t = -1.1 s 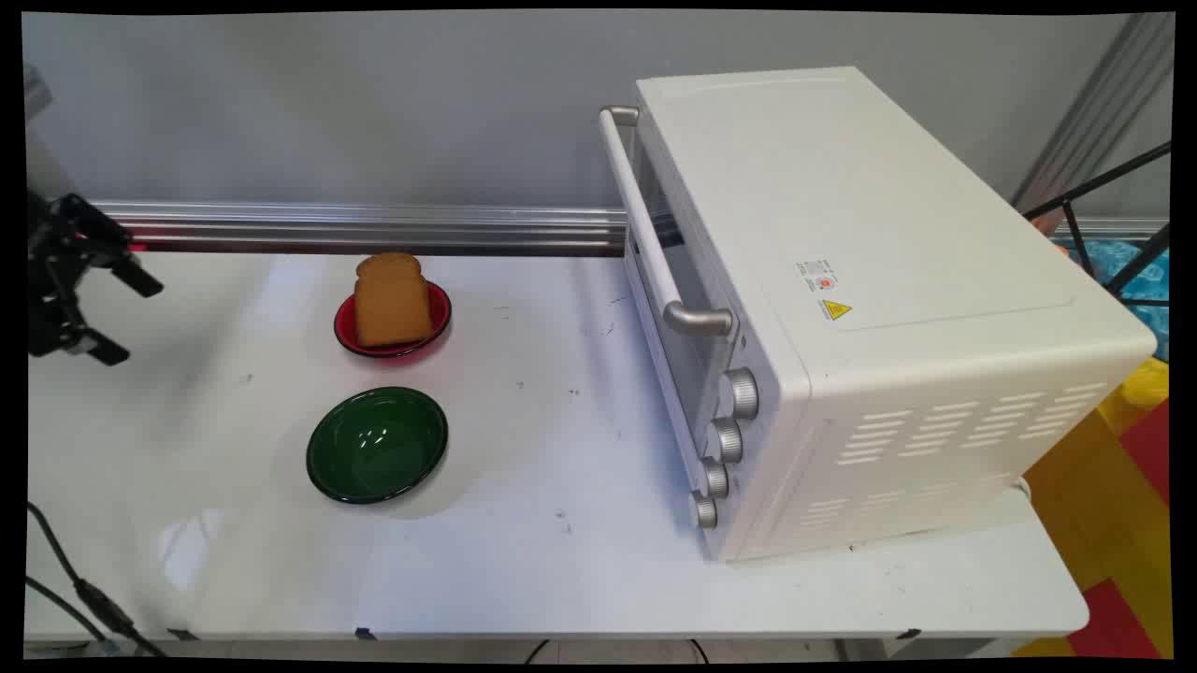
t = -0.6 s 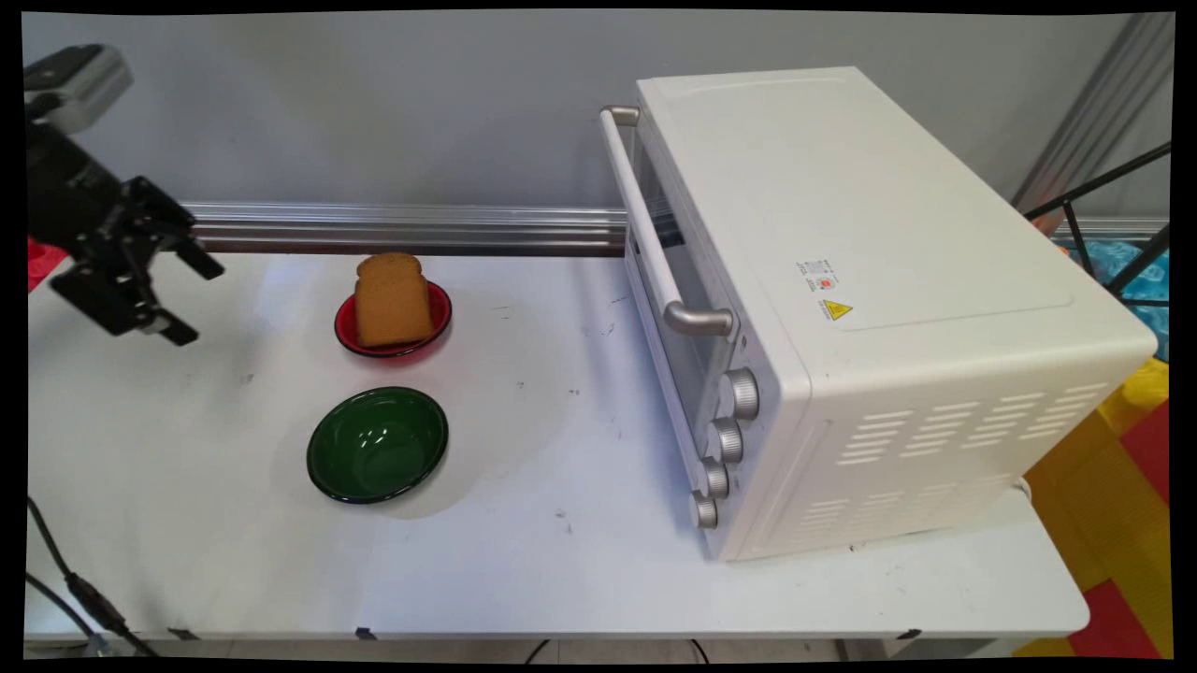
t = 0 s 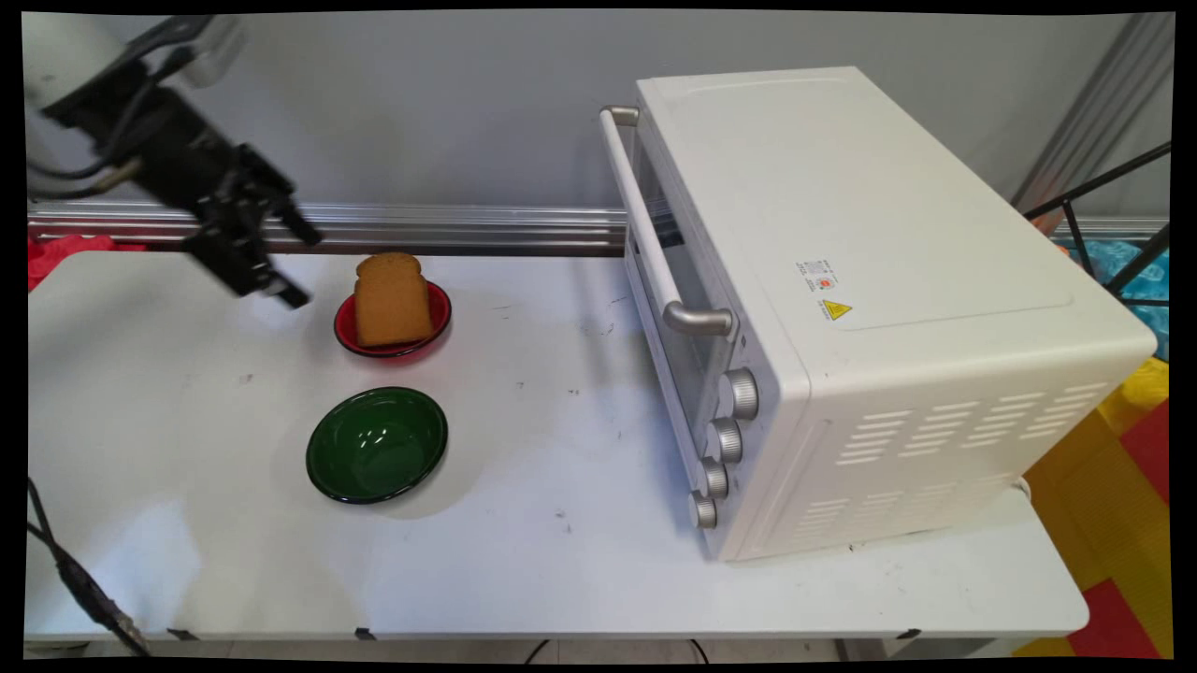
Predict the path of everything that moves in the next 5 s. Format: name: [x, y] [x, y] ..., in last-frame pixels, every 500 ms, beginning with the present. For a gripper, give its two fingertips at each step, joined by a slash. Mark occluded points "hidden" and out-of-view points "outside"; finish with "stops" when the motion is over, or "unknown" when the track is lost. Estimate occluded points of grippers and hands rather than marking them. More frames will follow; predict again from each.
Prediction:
glass oven door with handle: [668, 288] [668, 288] [668, 288] [668, 288] [668, 288] [668, 288] [668, 288] [668, 288] [656, 290] [640, 293] [615, 300]
black robot gripper: [305, 301]/[318, 239] [446, 252]/[445, 195] [567, 194]/[552, 140] [594, 187]/[578, 143] [621, 179]/[605, 145] [648, 173]/[631, 149] [655, 187]/[639, 163] [660, 201]/[644, 177] [641, 216]/[627, 192] [611, 231]/[598, 207] [562, 245]/[551, 221]

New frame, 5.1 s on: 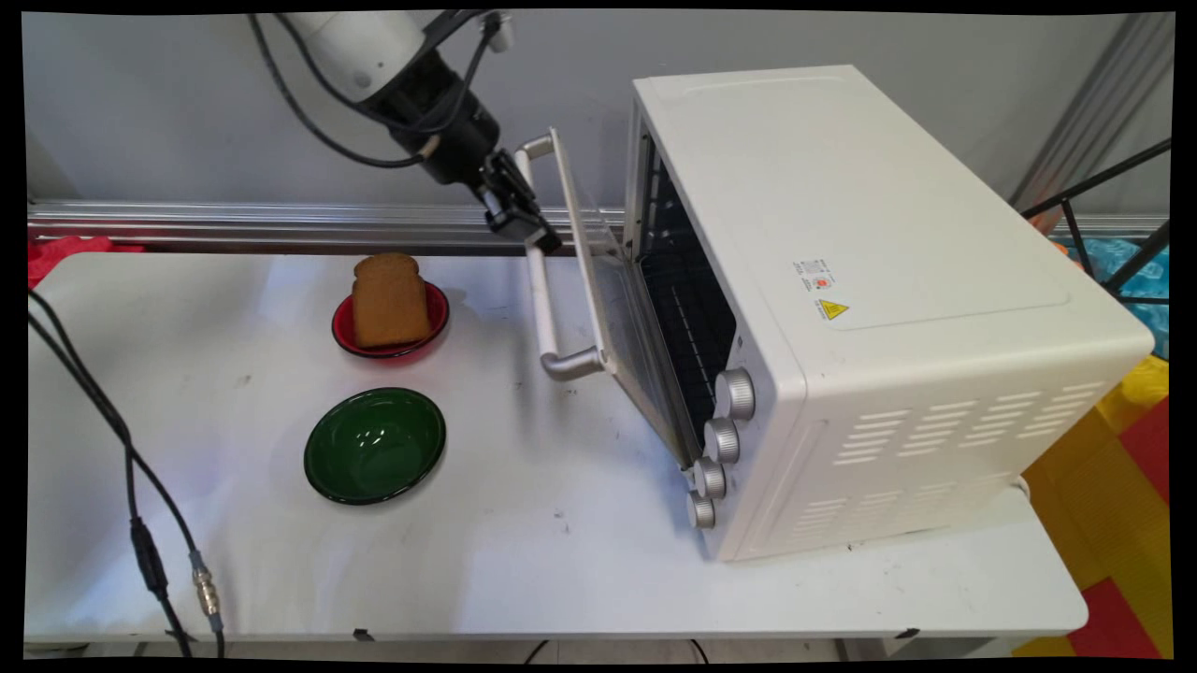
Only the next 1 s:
glass oven door with handle: [612, 301] [594, 312] [580, 320]
black robot gripper: [556, 247]/[544, 222] [532, 270]/[521, 245] [515, 283]/[505, 260]

